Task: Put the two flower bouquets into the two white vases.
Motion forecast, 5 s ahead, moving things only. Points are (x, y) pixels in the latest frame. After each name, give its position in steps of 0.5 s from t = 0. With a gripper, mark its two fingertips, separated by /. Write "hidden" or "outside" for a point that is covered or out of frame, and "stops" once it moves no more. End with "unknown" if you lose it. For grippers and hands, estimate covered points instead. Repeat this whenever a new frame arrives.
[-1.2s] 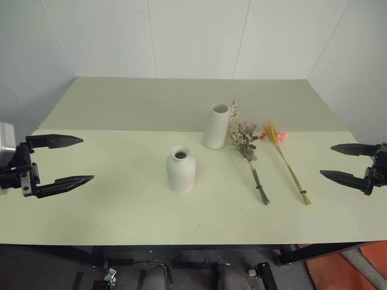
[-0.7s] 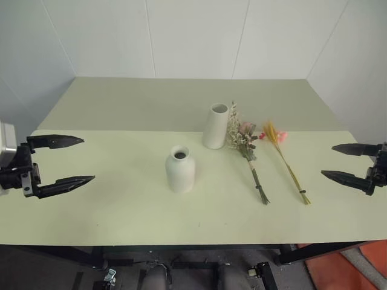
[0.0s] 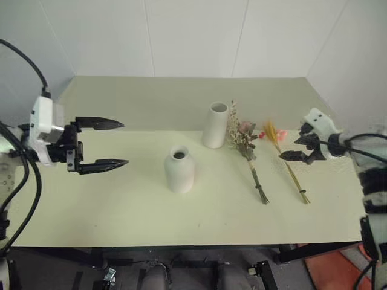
yellow wheat bouquet with pink flowers: (282, 155) (282, 155) (281, 152) (281, 62) (262, 26) (246, 22) (233, 34) (225, 46) (218, 58) (211, 70) (211, 70)
left gripper: (125, 126)/(129, 161) (126, 128)/(130, 163) (126, 133)/(131, 167) (124, 132)/(131, 165) (116, 132)/(125, 165) (111, 132)/(121, 165) (105, 133)/(117, 167) (106, 134)/(117, 168) (107, 134)/(118, 168) (109, 134)/(120, 168) (118, 135)/(127, 169)
right gripper: (294, 142)/(279, 156) (292, 149)/(275, 163) (287, 154)/(281, 160) (273, 98)/(270, 102) (254, 48)/(251, 49) (240, 35)/(236, 34) (227, 49)/(223, 48) (237, 65)/(229, 68) (254, 80)/(239, 89) (270, 95)/(249, 110) (261, 133)/(243, 148)

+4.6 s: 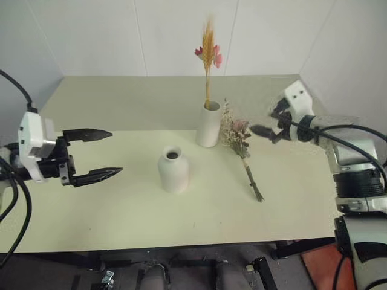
dried rose bouquet with white flowers: (246, 146) (246, 146) (246, 146) (256, 138) (298, 70) (291, 15) (234, 24) (204, 45) (187, 70) (176, 96) (172, 112)
left gripper: (113, 134)/(123, 169) (119, 136)/(128, 170) (121, 139)/(130, 172) (117, 141)/(127, 173) (113, 132)/(123, 165) (108, 134)/(116, 169) (96, 140)/(105, 176) (92, 142)/(102, 179) stops
right gripper: (270, 114)/(249, 127) (259, 137)/(241, 154) (250, 155)/(239, 166) (257, 151)/(253, 155) (283, 105)/(279, 105) (265, 49)/(261, 48) (211, 66)/(207, 66) (184, 88)/(180, 90) (180, 113)/(170, 117) (188, 132)/(176, 145) (215, 137)/(206, 163)

